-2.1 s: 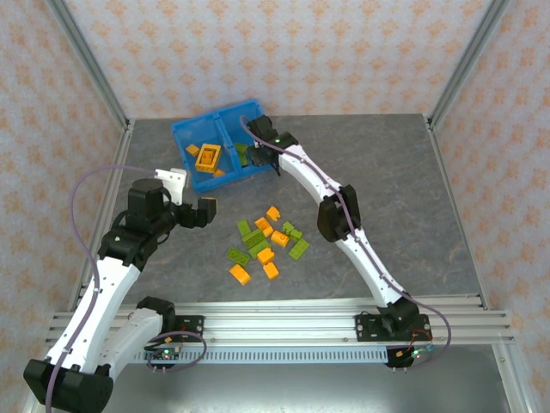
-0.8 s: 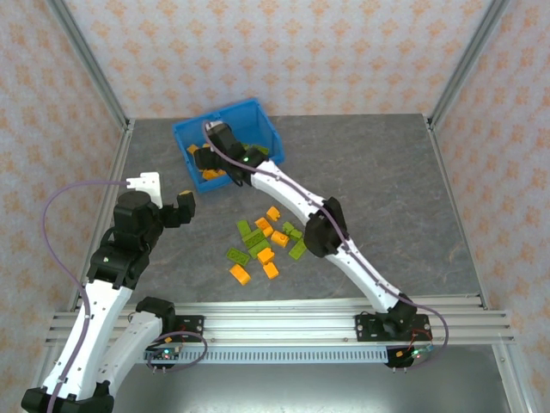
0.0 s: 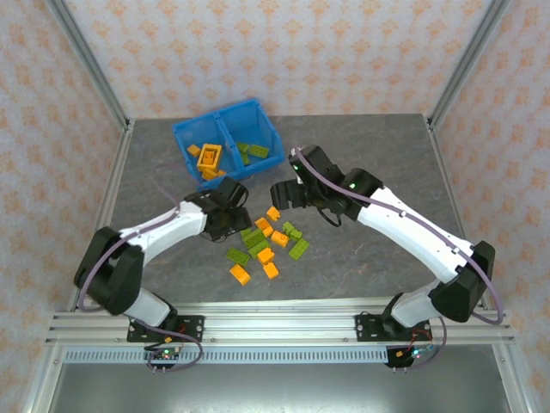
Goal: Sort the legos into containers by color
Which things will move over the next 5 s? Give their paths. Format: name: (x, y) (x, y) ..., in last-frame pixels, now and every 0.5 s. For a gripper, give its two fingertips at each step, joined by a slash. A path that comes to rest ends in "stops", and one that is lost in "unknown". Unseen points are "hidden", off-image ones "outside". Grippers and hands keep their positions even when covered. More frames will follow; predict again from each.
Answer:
green lego brick: (243, 228) (243, 231) hidden hidden hidden (250, 158) (250, 158) (250, 158) hidden (255, 157) (255, 157)
long green lego brick: (253, 238) (254, 239) (254, 239) (254, 239) hidden hidden hidden hidden hidden (252, 142) (251, 139)
robot's left gripper: (224, 231)/(243, 223) (236, 230)/(247, 227) (243, 167)/(250, 164) (243, 134)/(257, 131) (236, 149)/(258, 154) (244, 221)/(258, 240) (250, 227)/(262, 240) (257, 234)/(260, 238) (257, 146)/(262, 149) (246, 124)/(265, 131) (224, 125)/(251, 142)
robot's right gripper: (279, 193)/(309, 186) (296, 190)/(329, 184) (302, 189)/(335, 186) (313, 188)/(346, 188) (311, 194)/(345, 193) (314, 198)/(348, 196) (324, 199)/(359, 199) (325, 200)/(359, 200) (315, 205)/(348, 203) (318, 205)/(350, 203) (287, 222)/(316, 211)

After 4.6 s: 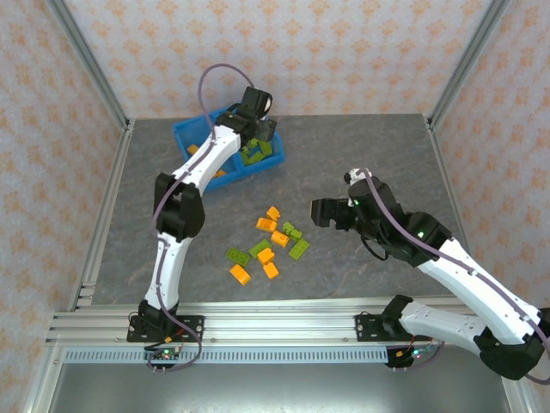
small orange lego brick: (273, 213) hidden hidden hidden (231, 180) (202, 168) (204, 175) stops
long orange lego brick: (266, 225) (265, 225) (261, 227) (257, 229) (257, 229) (257, 229) (257, 229) (257, 229) (257, 229) (258, 230) (232, 193)
robot's left gripper: (247, 121)/(266, 127) (217, 141)/(246, 165) (215, 227)/(230, 259) (216, 231)/(230, 262) (178, 214)/(207, 239) (158, 219)/(194, 231) (168, 221)/(202, 225) (221, 234)/(248, 223) (245, 237)/(266, 220) (253, 233)/(262, 225) (245, 211)/(248, 208)
robot's right gripper: (317, 205)/(350, 203) (282, 225)/(308, 212) (269, 215)/(284, 205) (265, 211)/(271, 207) (224, 164)/(232, 163) (201, 164)/(213, 163) (203, 151)/(222, 149) (310, 185)/(342, 178) (341, 195)/(377, 190) (341, 201)/(377, 195) (313, 228)/(341, 216)

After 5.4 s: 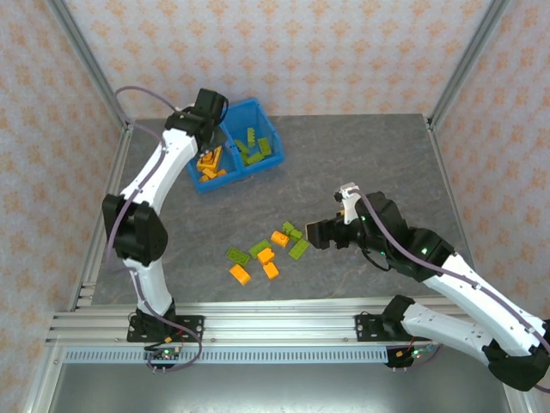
long orange lego brick: (207, 156) (221, 166) stops
small green lego brick: (288, 228) (288, 228) (288, 228) (288, 228) hidden hidden hidden hidden hidden (257, 154) (257, 154)
robot's left gripper: (205, 145)/(209, 143) (208, 159)/(219, 152) (194, 137)/(212, 128) (215, 210)/(234, 235) (223, 217)/(235, 249) (209, 201)/(231, 228) (184, 195)/(216, 205) (185, 195)/(217, 202) (202, 198)/(230, 212) (210, 201)/(235, 218) (209, 202)/(234, 219)
robot's right gripper: (310, 225)/(337, 215) (311, 221)/(338, 213) (299, 231)/(326, 222) (280, 227)/(296, 220) (286, 225)/(290, 224) (264, 158)/(269, 158) (248, 147)/(255, 146) (249, 136)/(261, 134) (293, 215)/(311, 209) (296, 244)/(313, 233) (294, 236)/(300, 232)

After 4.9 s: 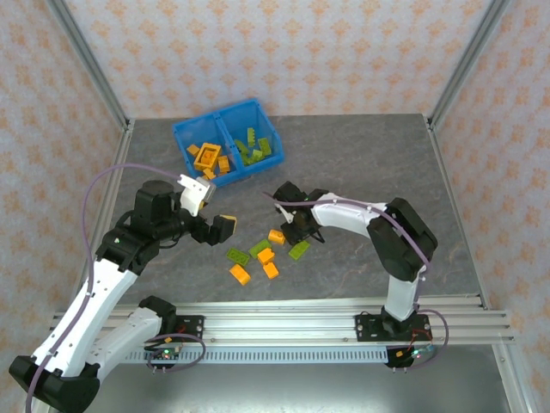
small green lego brick: (257, 154) (257, 154) (257, 154) (246, 153) stops
rounded orange lego brick: (277, 237) (277, 237) (277, 237) (277, 237) (277, 237) (277, 237) hidden hidden hidden (200, 142) (200, 141)
robot's left gripper: (209, 202)/(234, 219) (207, 202)/(233, 220) (193, 202)/(223, 214) (194, 204)/(224, 211) (236, 222)/(265, 232) (259, 235)/(287, 244) (270, 234)/(286, 240) (264, 210)/(276, 213) (210, 150)/(223, 149) (190, 136)/(208, 130) (183, 123)/(206, 115)
robot's right gripper: (292, 237)/(301, 232) (283, 189)/(290, 187) (251, 129)/(257, 129) (239, 132)/(252, 132) (278, 131)/(310, 130) (331, 185)/(367, 184) (335, 186)/(371, 186) (332, 199)/(366, 198) (322, 212)/(353, 209) (319, 214)/(349, 212) (313, 215)/(343, 212)

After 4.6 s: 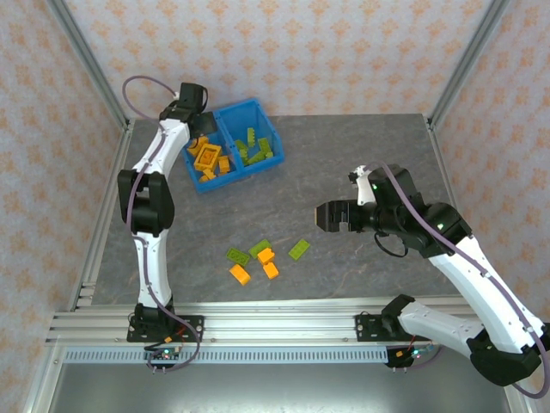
long green lego brick: (298, 249) (298, 249) (298, 249) (298, 250) (291, 206) hidden hidden (260, 154) stops
long green lego brick: (237, 256) (237, 256) (237, 256) (237, 256) (237, 256) (237, 256) (237, 256) (237, 256) (237, 256) (237, 256) (241, 237)
robot's left gripper: (187, 132)/(207, 125) (185, 128)/(211, 121) (222, 221)/(235, 250) (227, 229)/(235, 261) (221, 214)/(237, 243) (190, 196)/(221, 203) (176, 208)/(205, 199) (196, 246)/(216, 226) (222, 267)/(240, 250) (230, 262)/(239, 252) (237, 248)/(240, 245)
robot's right gripper: (319, 214)/(349, 212) (310, 221)/(341, 218) (295, 244)/(325, 250) (295, 246)/(309, 250) (290, 200)/(298, 201) (252, 133)/(260, 133) (244, 146)/(260, 145) (257, 123)/(280, 123) (291, 200)/(317, 193) (304, 222)/(330, 214) (304, 221)/(329, 214)

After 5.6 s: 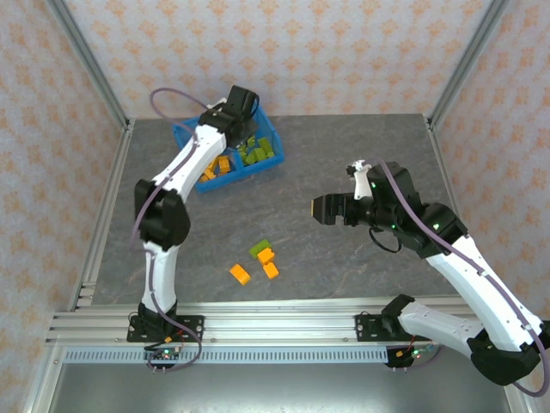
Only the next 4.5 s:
orange lego brick: (266, 256) (266, 256) (266, 256) (266, 256) hidden hidden (227, 185) (206, 159) (203, 164) (200, 169)
robot's left gripper: (240, 134)/(243, 131) (234, 126)/(242, 120) (225, 96)/(239, 85) (194, 151)/(225, 157) (207, 223)/(226, 252) (212, 239)/(223, 274) (179, 223)/(207, 248) (148, 225)/(185, 227) (148, 228)/(185, 225) (189, 243)/(218, 233)
robot's right gripper: (315, 205)/(344, 202) (317, 203)/(346, 201) (310, 206)/(338, 204) (274, 254)/(300, 243) (260, 265)/(275, 255) (258, 248)/(268, 243) (218, 170)/(229, 167) (205, 166)/(215, 165) (194, 156)/(212, 156) (246, 158)/(273, 154)

